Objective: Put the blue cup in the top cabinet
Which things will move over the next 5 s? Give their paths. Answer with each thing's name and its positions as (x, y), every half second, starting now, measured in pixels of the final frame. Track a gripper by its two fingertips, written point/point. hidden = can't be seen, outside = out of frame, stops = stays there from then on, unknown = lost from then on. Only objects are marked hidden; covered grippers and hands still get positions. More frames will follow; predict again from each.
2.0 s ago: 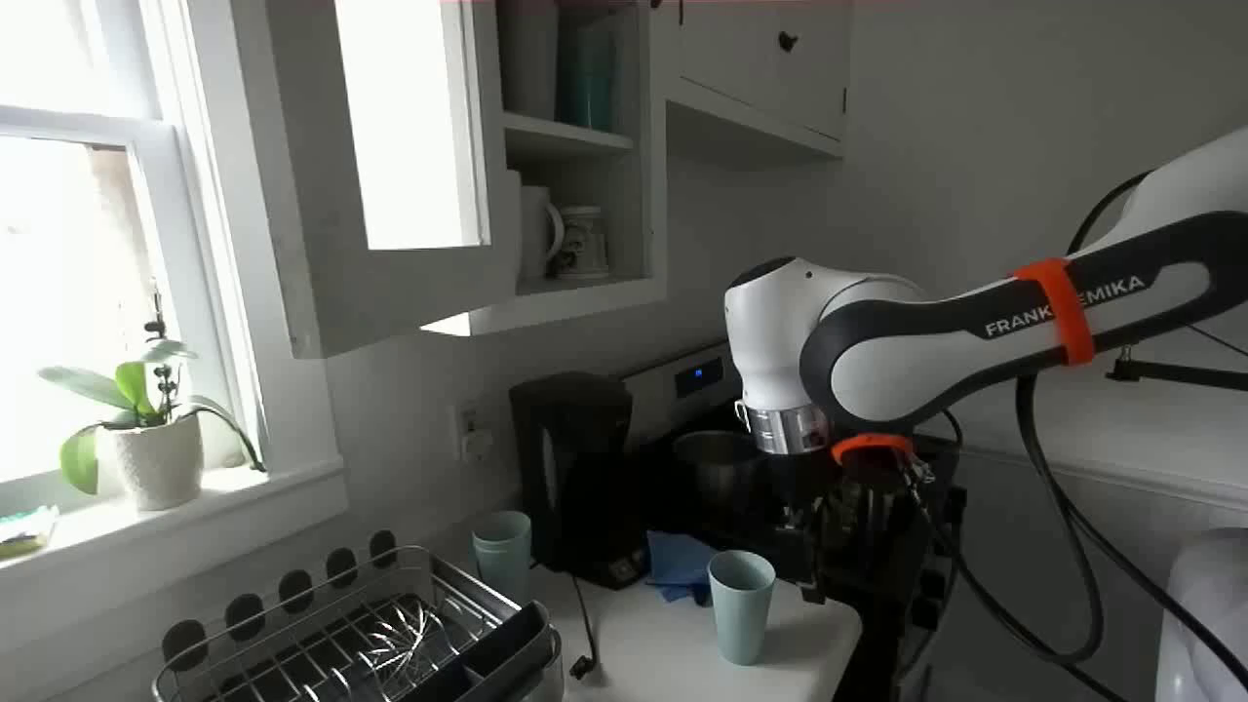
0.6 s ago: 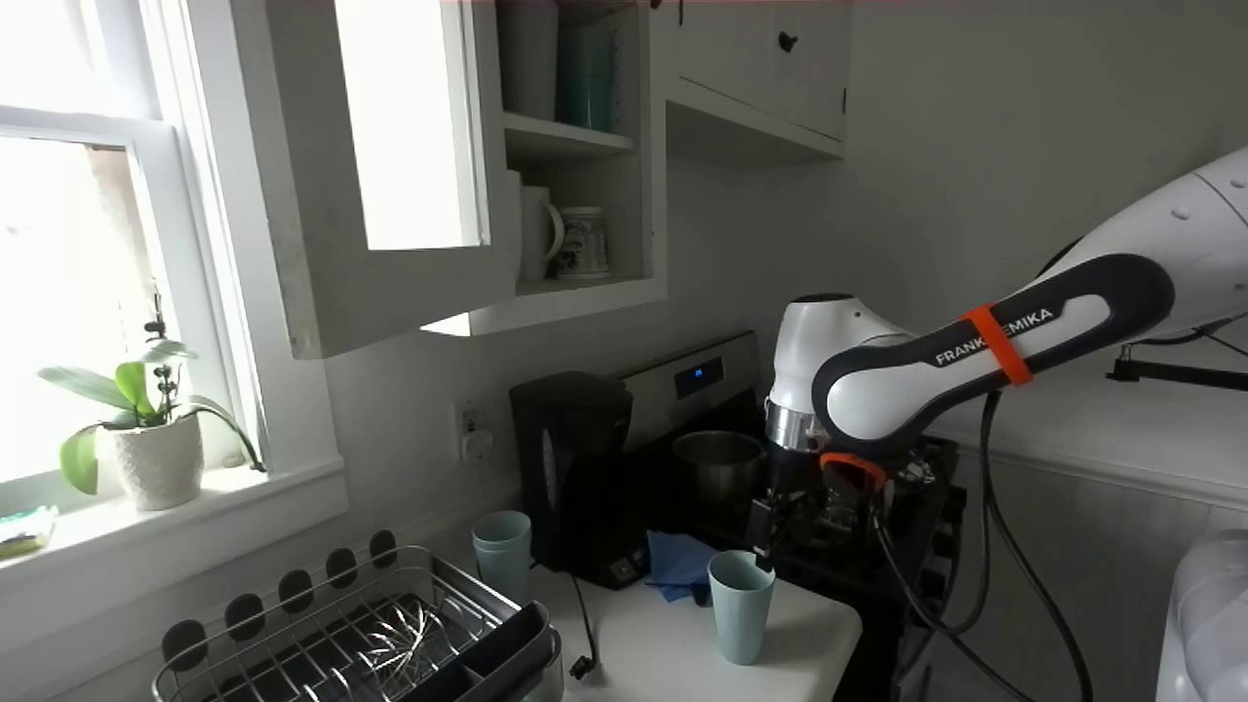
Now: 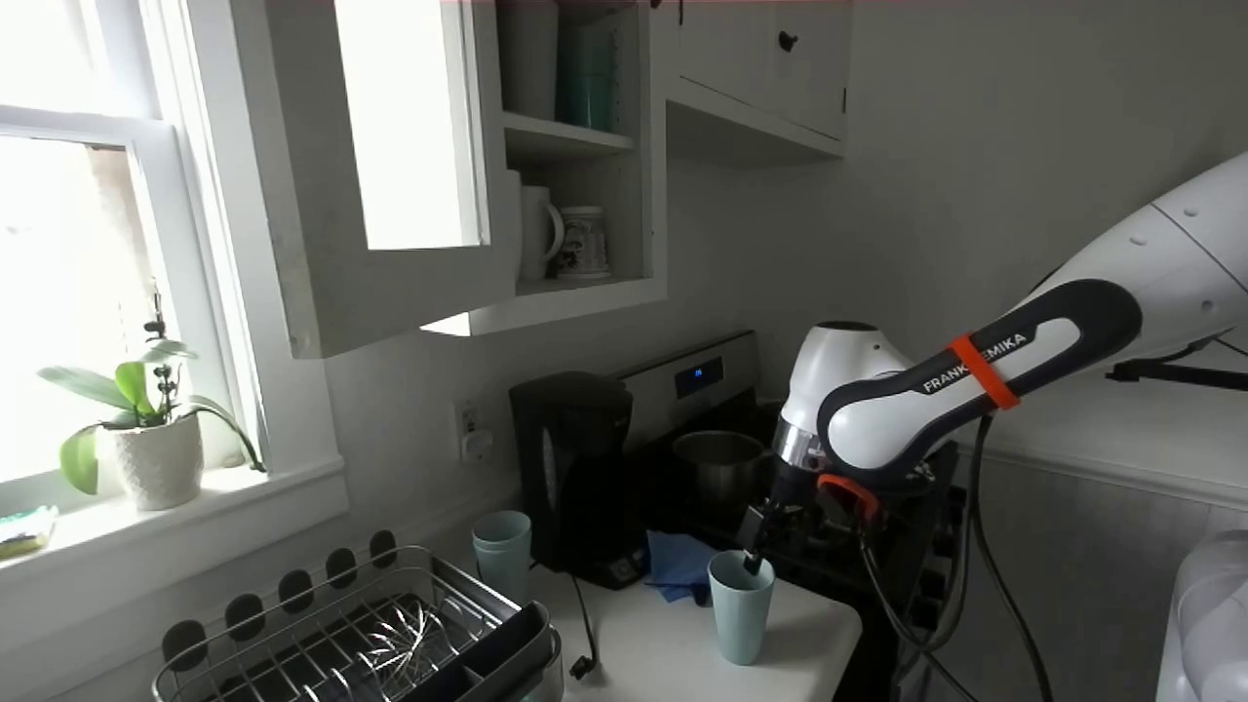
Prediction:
light blue cup: (741, 604) (741, 604) (742, 603) (742, 578) (740, 515) (735, 449) (730, 383) (716, 318) (683, 253) (652, 225) (634, 223)
gripper: (790, 553)/(749, 569) (777, 559)/(744, 569) (768, 580)/(758, 583) (760, 566)/(758, 566) (763, 477)/(761, 478) (765, 413)/(763, 413) (763, 383)/(760, 383) (748, 299)/(746, 298) (712, 240)/(710, 239) (681, 213)/(679, 212) (657, 212)/(655, 211)

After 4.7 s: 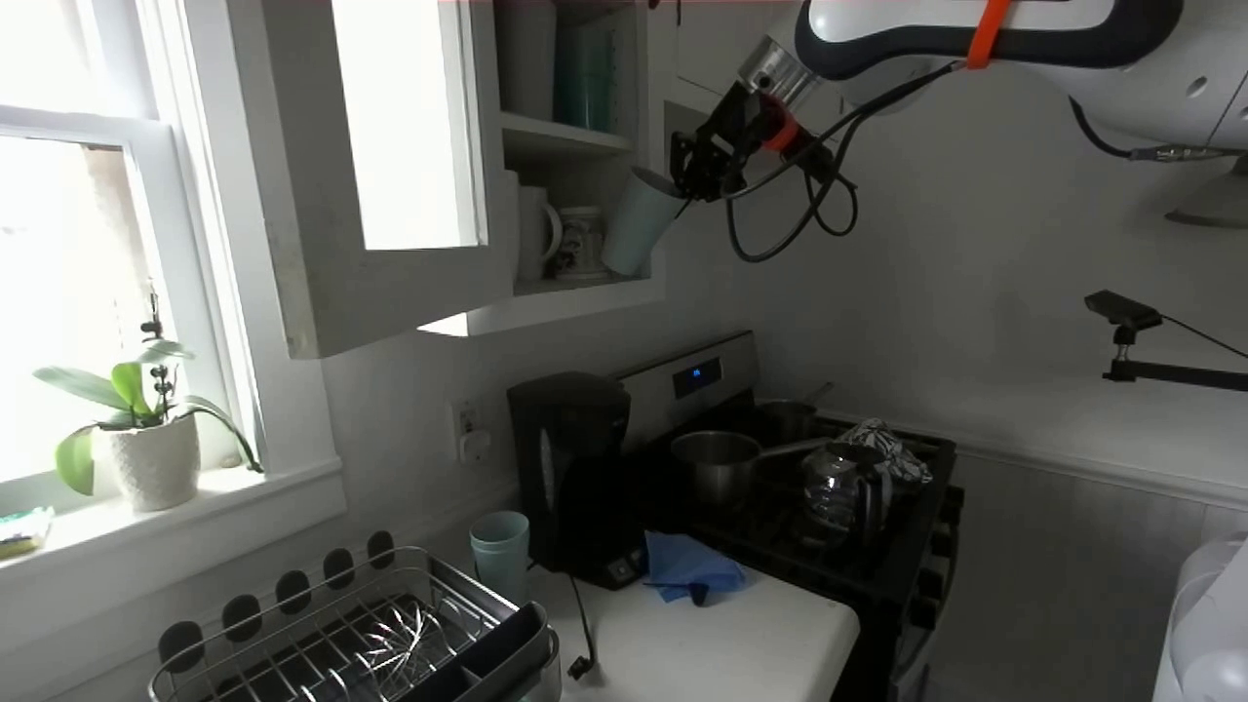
light blue cup: (642, 220) (630, 224) (619, 227) (610, 232) (608, 234) (611, 233) (613, 230) (608, 231) (604, 232) stops
gripper: (671, 213)/(669, 212) (653, 213)/(651, 212) (646, 221)/(644, 220) (641, 227)/(639, 226) (646, 238)/(628, 227) (635, 242)/(632, 241) (645, 238)/(641, 236) (640, 237)/(637, 235) (634, 241)/(620, 232) (627, 231)/(615, 222) (625, 232)/(619, 227)

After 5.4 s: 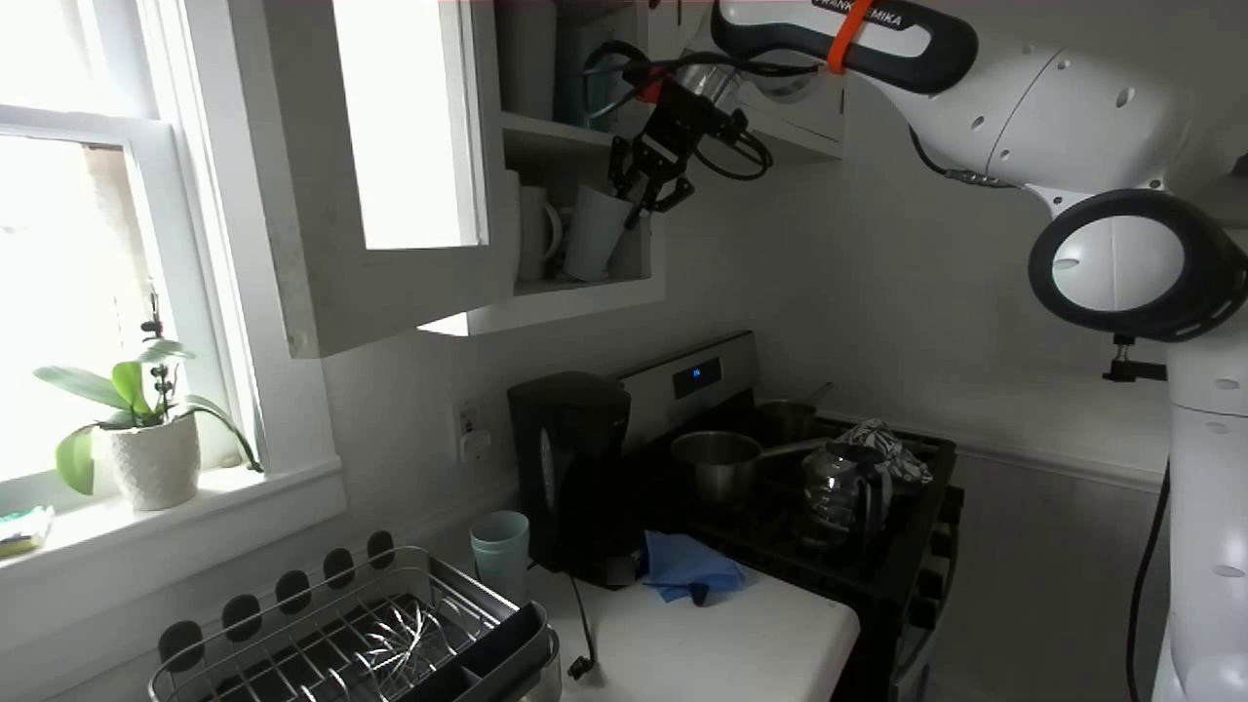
light blue cup: (595, 232) (583, 234) (573, 233) (566, 233) (563, 234) stops
gripper: (629, 228)/(612, 215) (624, 220)/(598, 198) (604, 213)/(600, 209) (613, 220)/(590, 200) (633, 232)/(589, 199) (637, 228)/(591, 194) (645, 195)/(597, 157) (664, 183)/(614, 146) (700, 177)/(656, 149) (731, 185)/(690, 158) (744, 189)/(704, 163)

